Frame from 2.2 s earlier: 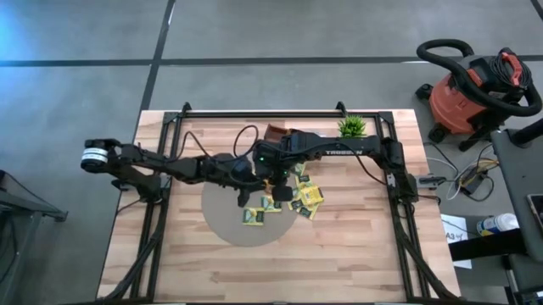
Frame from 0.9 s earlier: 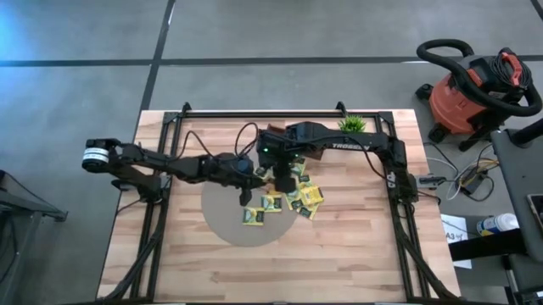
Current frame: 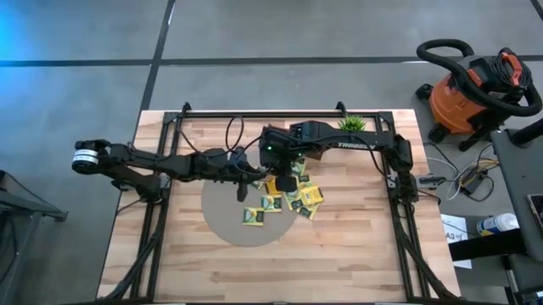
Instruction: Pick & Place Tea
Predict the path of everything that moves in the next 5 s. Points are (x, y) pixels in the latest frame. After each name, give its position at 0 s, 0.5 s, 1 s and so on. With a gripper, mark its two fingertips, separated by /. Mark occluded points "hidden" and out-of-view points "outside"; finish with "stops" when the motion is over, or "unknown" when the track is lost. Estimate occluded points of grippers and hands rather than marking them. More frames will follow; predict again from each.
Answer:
robot's left gripper: (266, 175)/(266, 175) (265, 172)/(266, 173) (258, 165)/(262, 171) (254, 166)/(258, 171) (251, 170)/(256, 173) (245, 173)/(250, 176) (240, 157)/(245, 159) (239, 155)/(244, 157) (239, 155)/(244, 158) (236, 150)/(241, 153) (236, 149)/(240, 153)
robot's right gripper: (274, 173)/(273, 168) (274, 170)/(274, 170) (282, 162)/(282, 162) (296, 159)/(296, 159) (299, 155)/(299, 155) (301, 136)/(301, 136) (301, 136)/(301, 136) (298, 139)/(298, 139) (291, 134)/(291, 134) (292, 132)/(293, 129) (284, 151)/(285, 148)

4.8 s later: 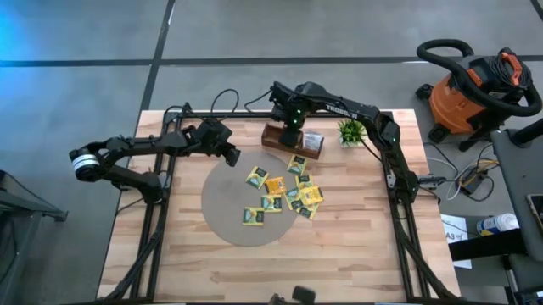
robot's left gripper: (235, 147)/(240, 151) (237, 149)/(241, 153) (237, 149)/(241, 153) (238, 148)/(243, 151) (238, 148)/(243, 151) (238, 148)/(243, 151) (237, 149)/(242, 152) (243, 156)/(246, 160) (247, 165)/(249, 170) (247, 167)/(250, 172) (250, 178)/(252, 183)
robot's right gripper: (287, 136)/(288, 132) (286, 157)/(286, 154) (293, 141)/(293, 139) (291, 132)/(291, 130) (292, 140)/(292, 139) (293, 143)/(293, 141) (287, 138)/(288, 137) (283, 162)/(284, 160) (293, 173)/(293, 171) (317, 186)/(319, 184) (286, 184)/(290, 180)

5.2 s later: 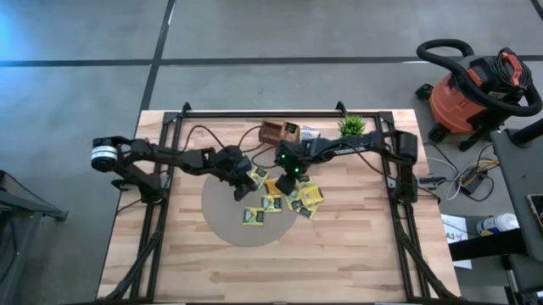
orange tea packet: (275, 186) (274, 188) (272, 188) (271, 185) (270, 177) (269, 165) (283, 164) (293, 163) stops
robot's left gripper: (254, 183)/(256, 189) (258, 186)/(261, 191) (263, 188)/(266, 192) (266, 185)/(269, 188) (266, 178)/(266, 179) (262, 162)/(262, 162) (280, 151)/(280, 151) (288, 165)/(288, 165) (290, 162)/(290, 162) (290, 158)/(290, 158) (290, 156)/(290, 156)
robot's right gripper: (281, 186)/(284, 182) (281, 190)/(284, 186) (279, 190)/(282, 186) (276, 190)/(279, 186) (277, 183)/(279, 178) (288, 154)/(289, 151) (292, 138)/(292, 138) (299, 142)/(298, 144) (298, 152)/(296, 155) (299, 158)/(297, 159) (298, 158)/(298, 158)

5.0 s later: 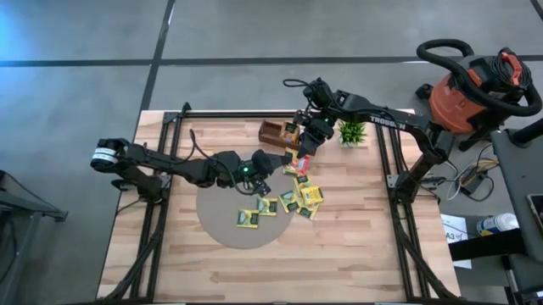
orange tea packet: (297, 161) (291, 152) (278, 120) (288, 96) (286, 107) (285, 118) (285, 118) (285, 121) (288, 132) stops
robot's left gripper: (290, 156)/(290, 156) (282, 142)/(282, 146) (256, 125)/(260, 128) (262, 125)/(265, 127) (267, 122)/(269, 124) (274, 123)/(275, 125) (281, 124)/(281, 125) (282, 126)/(282, 126) (282, 136)/(282, 137) stops
robot's right gripper: (298, 158)/(298, 158) (293, 151)/(293, 151) (284, 119)/(284, 119) (291, 99)/(291, 99) (289, 120)/(289, 120) (289, 120)/(289, 120) (289, 119)/(289, 119) (289, 123)/(289, 122) (299, 132)/(302, 126) (295, 131)/(296, 125) (291, 130)/(291, 127)

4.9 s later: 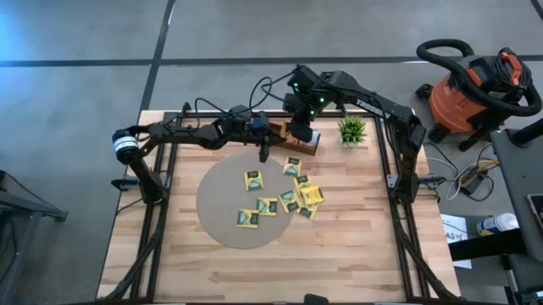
orange tea packet: (287, 130) (287, 130) (288, 130) (287, 130) (286, 130) (285, 131) (283, 132) (281, 133) (278, 133) (273, 131) (272, 130)
robot's left gripper: (285, 139)/(285, 139) (284, 133)/(284, 134) (277, 138)/(279, 140) (264, 142)/(266, 144) (251, 133)/(254, 135) (244, 124)/(246, 126) (246, 123)/(248, 125) (262, 122)/(264, 124) (270, 135)/(271, 137) (272, 136)/(274, 138) (277, 137)/(278, 139)
robot's right gripper: (291, 130)/(291, 126) (293, 130)/(293, 130) (296, 125)/(296, 125) (292, 129)/(292, 129) (293, 134)/(293, 134) (290, 138)/(290, 138) (292, 132)/(292, 132) (285, 132)/(285, 132) (280, 134)/(280, 134) (276, 130)/(276, 130) (276, 129)/(276, 129)

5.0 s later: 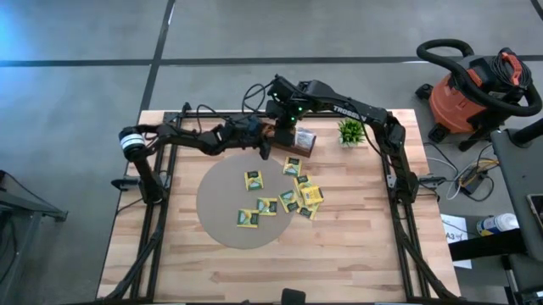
orange tea packet: (272, 130) (272, 130) (276, 131) (279, 132) (281, 133) (281, 134) (282, 135) (282, 138) (282, 138) (285, 138) (292, 141)
brown wooden tea box: (285, 139) (285, 139) (285, 139) (285, 139) (285, 139) (285, 140) (285, 141) (285, 144) (285, 144) (287, 145) (293, 147)
robot's left gripper: (277, 137)/(278, 139) (278, 137)/(279, 139) (278, 139)/(279, 141) (269, 141)/(270, 143) (250, 123)/(253, 126) (246, 118)/(248, 120) (243, 116)/(245, 118) (244, 125)/(246, 127) (251, 130)/(253, 131) (256, 140)/(258, 140) (260, 146)/(262, 146)
robot's right gripper: (276, 129)/(276, 129) (276, 129)/(276, 129) (280, 129)/(280, 129) (287, 127)/(287, 127) (285, 133)/(285, 133) (285, 136)/(285, 136) (287, 140)/(287, 139) (287, 141)/(288, 136) (287, 138)/(289, 134) (288, 137)/(289, 134) (301, 142)/(301, 139)

